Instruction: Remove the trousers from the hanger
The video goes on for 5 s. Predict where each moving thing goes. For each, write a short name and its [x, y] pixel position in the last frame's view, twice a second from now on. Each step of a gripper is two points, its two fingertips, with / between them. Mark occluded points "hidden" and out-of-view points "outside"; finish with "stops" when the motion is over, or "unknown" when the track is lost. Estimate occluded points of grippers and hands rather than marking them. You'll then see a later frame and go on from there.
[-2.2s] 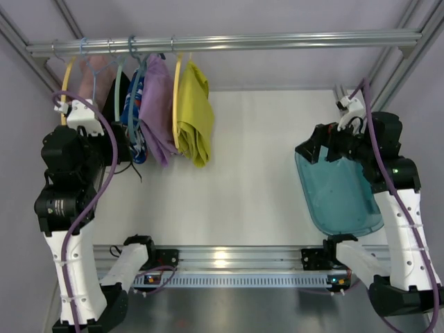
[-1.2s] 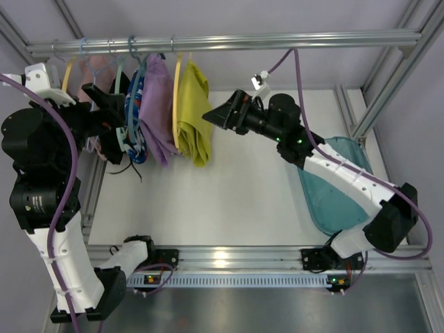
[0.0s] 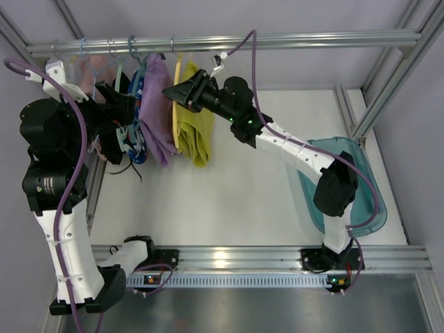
yellow-green trousers: [195, 114] [194, 116] [192, 111] [193, 101] [194, 99] [208, 117] [225, 126] [232, 131] [233, 131] [231, 138] [229, 147]
yellow plastic hanger: [178, 96] [176, 97] [174, 91] [176, 82] [178, 82] [197, 103] [217, 112] [226, 115] [227, 115] [228, 117] [228, 121]
robot's left gripper: [102, 104]/[133, 99] [103, 104]/[133, 99] [105, 105]/[136, 100] [106, 107]/[137, 102] [108, 107]/[138, 103] [134, 100]/[159, 106] [198, 107]/[206, 110] [220, 104]/[225, 106] [237, 109]/[238, 109] [239, 115]/[239, 114] [237, 105]/[238, 105]
robot's right gripper: [162, 91]/[165, 94] [162, 93]/[163, 94] [160, 94]/[160, 94] [167, 93]/[167, 93] [167, 107]/[167, 107] [184, 118]/[184, 118] [209, 120]/[209, 120] [216, 125]/[216, 125] [217, 131]/[217, 131] [248, 123]/[255, 117] [262, 156]/[277, 140]

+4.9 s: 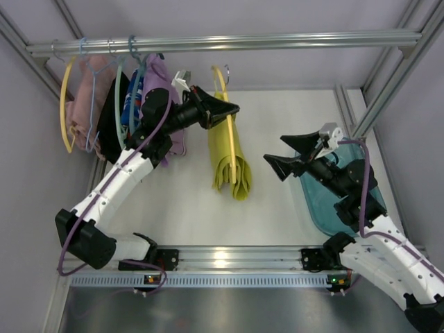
yellow-green trousers: [229, 148] [229, 141] [228, 140] [228, 139] [228, 141] [233, 150] [246, 149] [264, 130] [303, 121] [355, 129] [384, 162]
yellow plastic hanger: [228, 122] [228, 114] [228, 114] [227, 114] [226, 117] [224, 130] [228, 138] [233, 132] [228, 143] [223, 153] [225, 152]
robot's left gripper: [237, 107]/[237, 107] [237, 98]/[237, 98] [237, 98]/[237, 97] [237, 98]/[237, 97] [233, 102]/[233, 101] [232, 118]/[232, 118] [232, 135]/[232, 134] [232, 136]/[233, 135] [227, 150]/[228, 149] [227, 151]/[229, 151] [231, 153]/[232, 152]
robot's right gripper: [264, 153]/[279, 138] [244, 161]/[259, 146] [234, 161]/[248, 146] [232, 156]/[244, 144] [236, 145]/[236, 145] [247, 141]/[247, 141] [270, 129]/[270, 129] [292, 107]/[292, 107] [319, 74]/[320, 74] [380, 86]/[380, 86] [416, 129]/[416, 129]

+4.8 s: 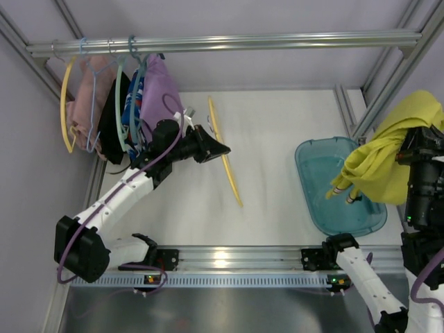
yellow-green trousers: [393, 153] [366, 182] [345, 170] [341, 169] stops
yellow plastic hanger: [224, 151] [228, 153] [230, 151] [230, 151] [234, 148] [241, 147] [244, 142] [241, 142] [240, 138] [232, 121] [209, 90]
robot's left gripper: [228, 150]/[229, 150] [233, 156]/[234, 155] [235, 157]/[236, 156] [235, 157]/[236, 157] [237, 155]/[238, 155] [246, 149]/[248, 149] [249, 143]/[251, 142] [248, 142]/[250, 141] [229, 141]/[243, 141] [200, 131]/[213, 133] [175, 106]/[187, 112]
robot's right gripper: [415, 112]/[415, 112] [393, 149]/[393, 149] [348, 147]/[348, 147] [320, 154]/[330, 153] [306, 146]/[333, 138] [264, 153]/[278, 143] [242, 176]/[250, 169] [240, 169]/[240, 169] [237, 163]/[237, 163] [230, 153]/[230, 153] [204, 129]/[204, 129]

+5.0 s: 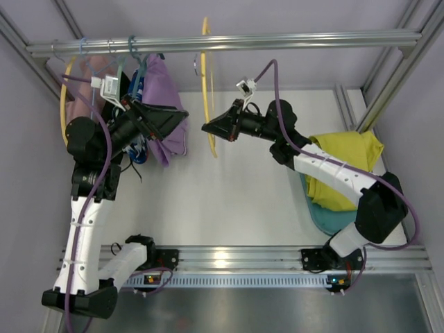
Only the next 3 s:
yellow plastic hanger: [207, 88] [191, 70] [187, 71] [185, 84] [185, 95] stops
robot's left gripper: [175, 106]/[186, 112] [173, 107]/[184, 111] [174, 111]/[184, 115] [173, 111]/[184, 115] [173, 109]/[184, 113] [172, 105]/[188, 109] [160, 94]/[181, 102]
robot's right gripper: [202, 127]/[202, 127] [186, 111]/[186, 111] [180, 104]/[180, 104] [176, 105]/[176, 105] [182, 104]/[190, 110] [241, 108]/[255, 107] [286, 130]/[308, 118]

